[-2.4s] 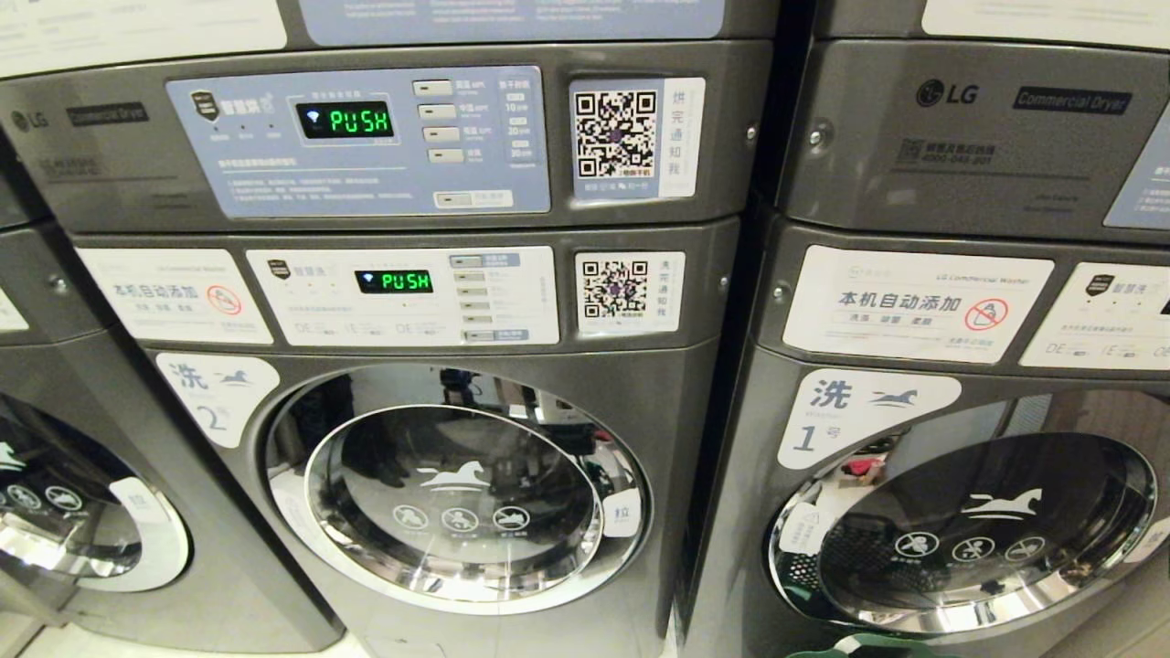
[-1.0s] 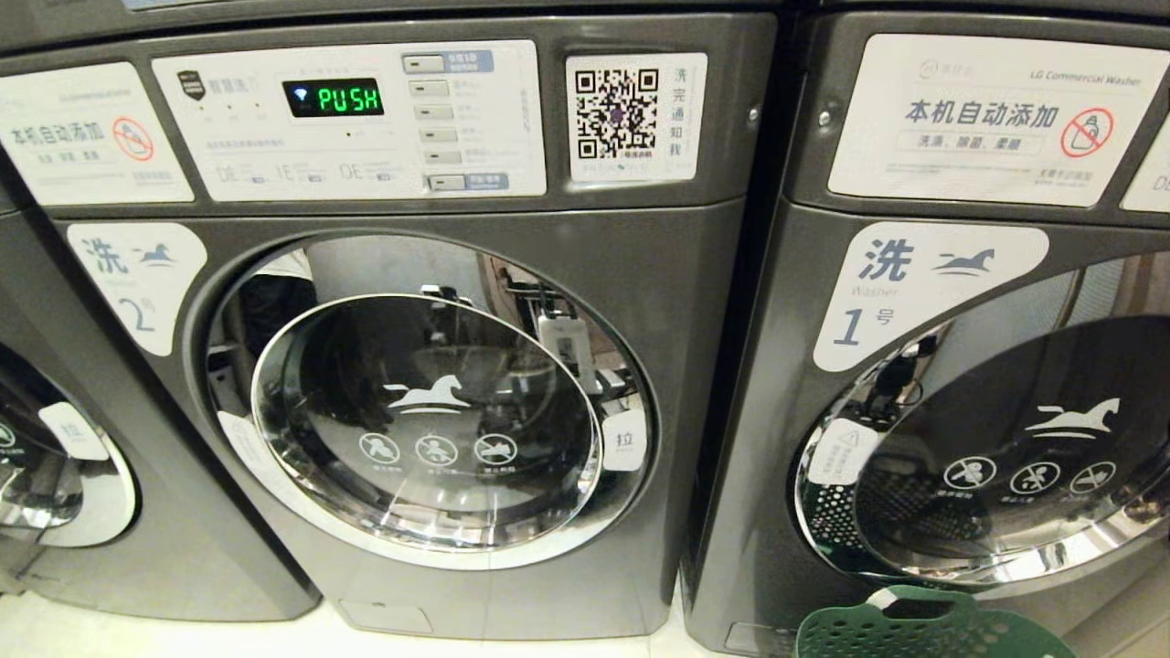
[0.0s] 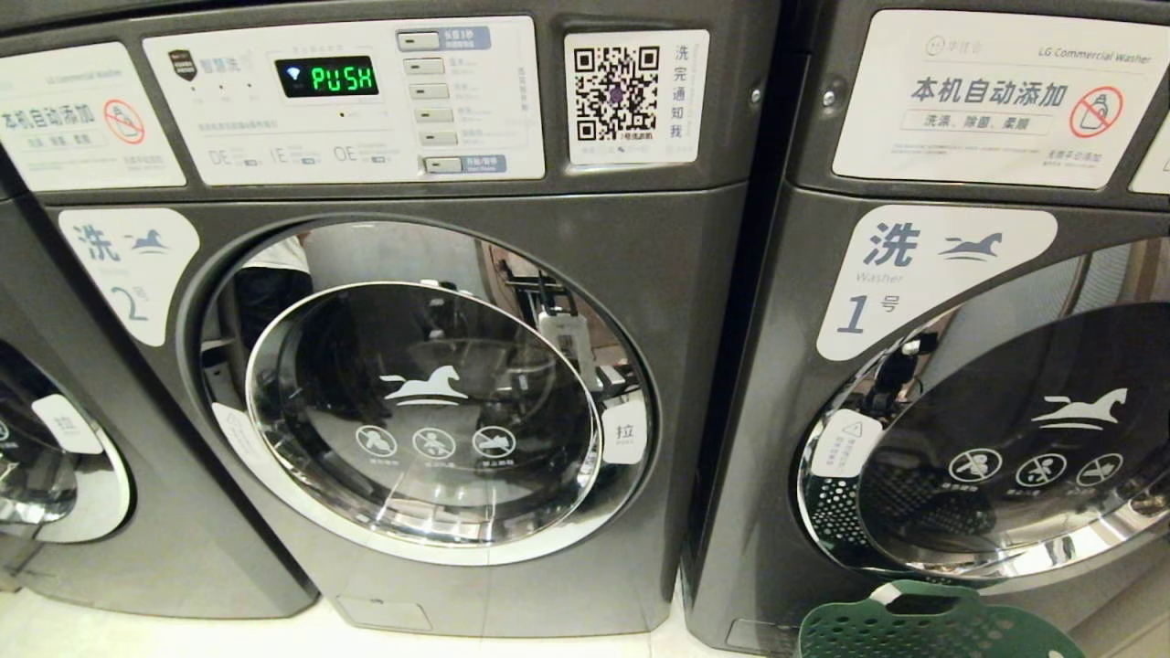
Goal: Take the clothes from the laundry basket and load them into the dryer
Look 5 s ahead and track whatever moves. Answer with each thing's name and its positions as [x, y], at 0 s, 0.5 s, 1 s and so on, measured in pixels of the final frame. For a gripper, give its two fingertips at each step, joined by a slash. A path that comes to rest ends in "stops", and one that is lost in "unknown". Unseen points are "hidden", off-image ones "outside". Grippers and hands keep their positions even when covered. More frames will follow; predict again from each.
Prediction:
black clothes: hidden hidden hidden [898, 647] [907, 642] [910, 634] [911, 617] [902, 594] stops
black robot gripper: outside outside outside outside outside outside outside outside outside [1079, 618]/[1137, 488] [1016, 609]/[1091, 506]

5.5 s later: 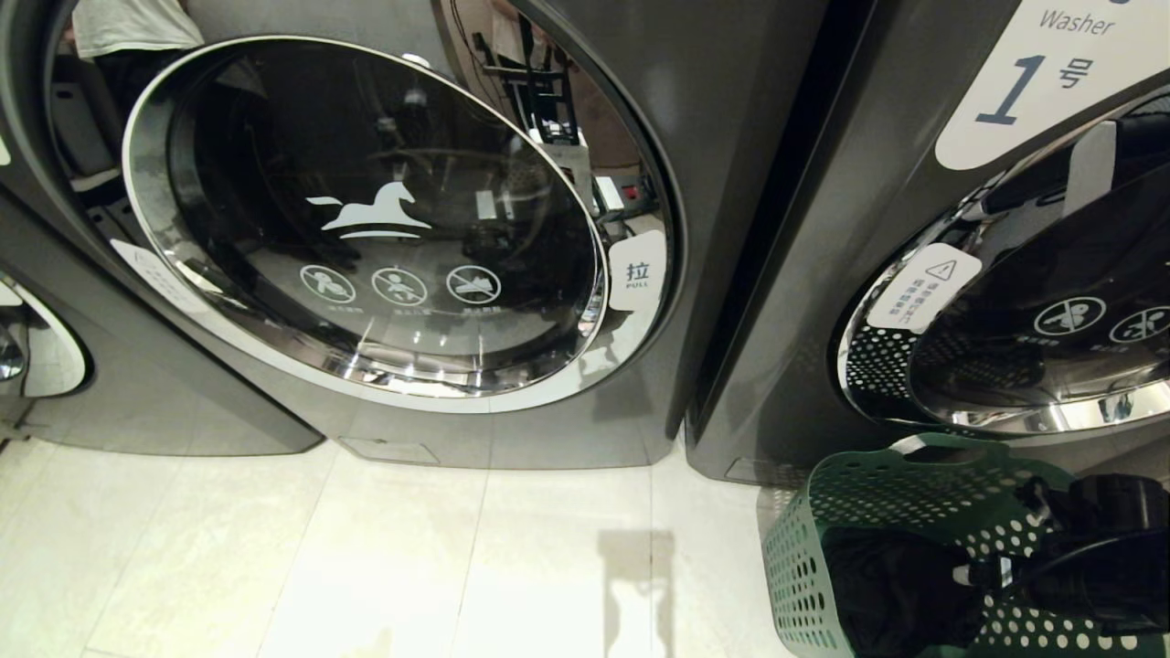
black clothes: [901, 592] [901, 592] [901, 592] [901, 592] [901, 592] [901, 592] [901, 592] [902, 592] [929, 581] [979, 551] [1016, 545]
black robot gripper: [932, 583]/[1015, 490] [930, 568]/[997, 488] [900, 583]/[959, 507] [881, 586]/[934, 517] [871, 585]/[918, 521] [869, 582]/[906, 532] [874, 576]/[897, 545] [884, 569]/[897, 554] [931, 572]/[943, 553] [987, 557]/[997, 539] [1032, 563]/[1041, 543]

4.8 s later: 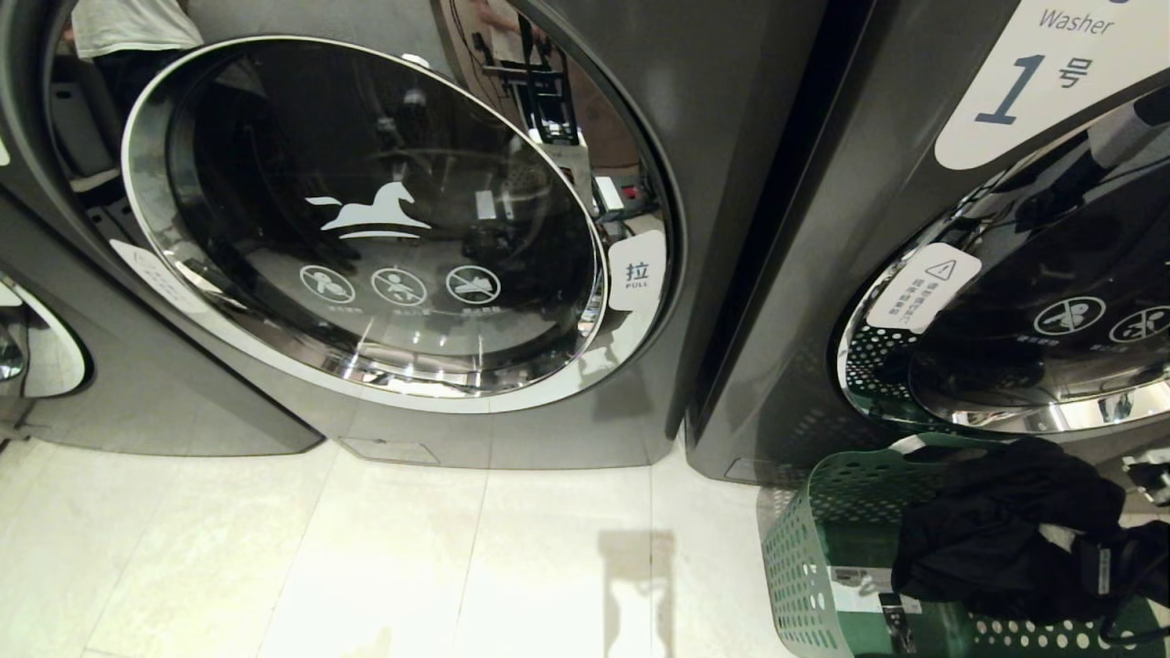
black clothes: [1009, 534] [1015, 561] [1033, 593] [1083, 617] [1095, 610] stops
black robot gripper: [1020, 548]/[1029, 530] [1036, 588]/[1046, 568] [1029, 616]/[1040, 598] outside outside outside outside outside outside outside outside

